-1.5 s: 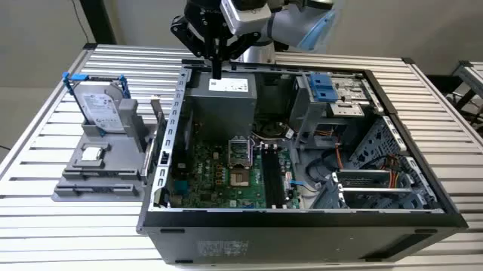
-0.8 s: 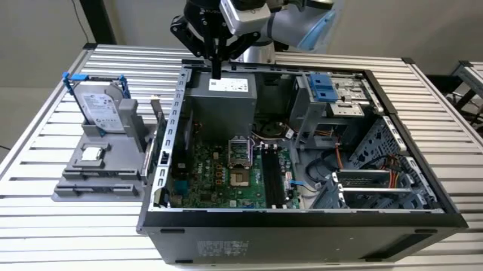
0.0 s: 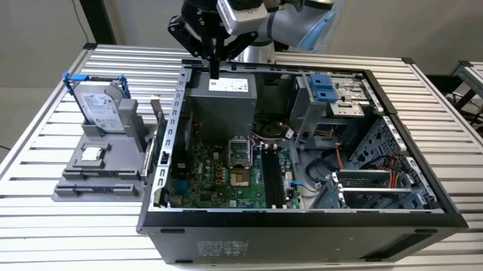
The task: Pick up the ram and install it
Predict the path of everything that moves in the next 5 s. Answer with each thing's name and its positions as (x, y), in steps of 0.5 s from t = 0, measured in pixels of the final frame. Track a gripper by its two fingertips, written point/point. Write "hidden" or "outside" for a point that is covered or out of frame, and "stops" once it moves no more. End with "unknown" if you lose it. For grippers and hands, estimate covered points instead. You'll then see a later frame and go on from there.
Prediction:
gripper: (216, 77)/(216, 77) (214, 77)/(214, 77) (209, 77)/(209, 77) (203, 76)/(203, 76) (197, 76)/(197, 76) (191, 76)/(191, 76) (185, 76)/(185, 76) (178, 76)/(178, 76) (170, 76)/(170, 76) (164, 75)/(164, 75) (158, 75)/(158, 75)

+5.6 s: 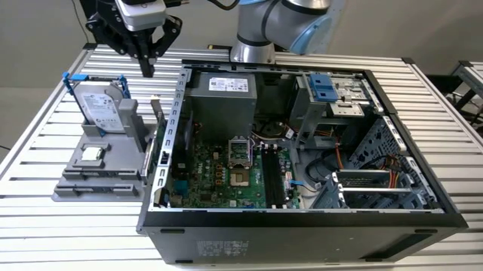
gripper: (151, 75)/(151, 75) (145, 75)/(145, 75) (139, 75)/(139, 75) (132, 74)/(132, 74) (125, 74)/(125, 74) (118, 74)/(118, 74) (111, 74)/(111, 74) (104, 74)/(104, 74) (97, 74)/(97, 74) (90, 73)/(90, 73) (83, 73)/(83, 73)

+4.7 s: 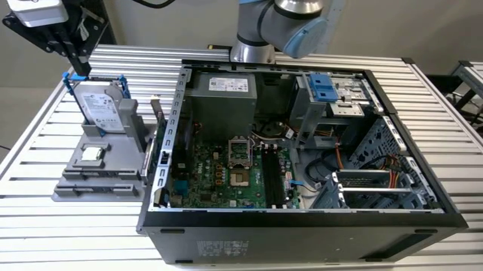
gripper: (87, 73)/(87, 73) (80, 73)/(80, 73) (79, 73)/(79, 73) (78, 73)/(78, 73) (78, 74)/(78, 74) (75, 78)/(75, 78) (73, 83)/(73, 83) (70, 88)/(70, 88) (67, 92)/(67, 92) (64, 95)/(64, 95) (61, 99)/(61, 99)

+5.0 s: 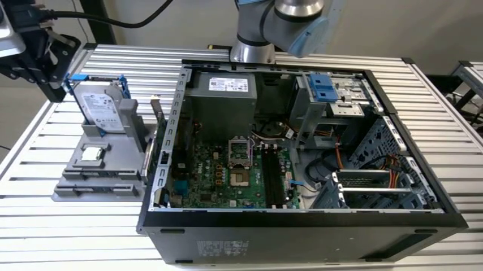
gripper: (61, 99)/(61, 99) (58, 104)/(58, 104) (56, 108)/(56, 108) stops

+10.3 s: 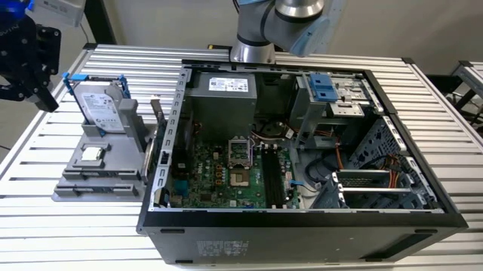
gripper: (51, 109)/(51, 109) (51, 109)/(51, 109) (50, 109)/(50, 109) (50, 109)/(50, 109) (49, 109)/(49, 109) (49, 110)/(49, 110) (49, 110)/(49, 110) (49, 110)/(49, 110) (50, 100)/(43, 116) (53, 83)/(34, 127) (53, 83)/(34, 127)

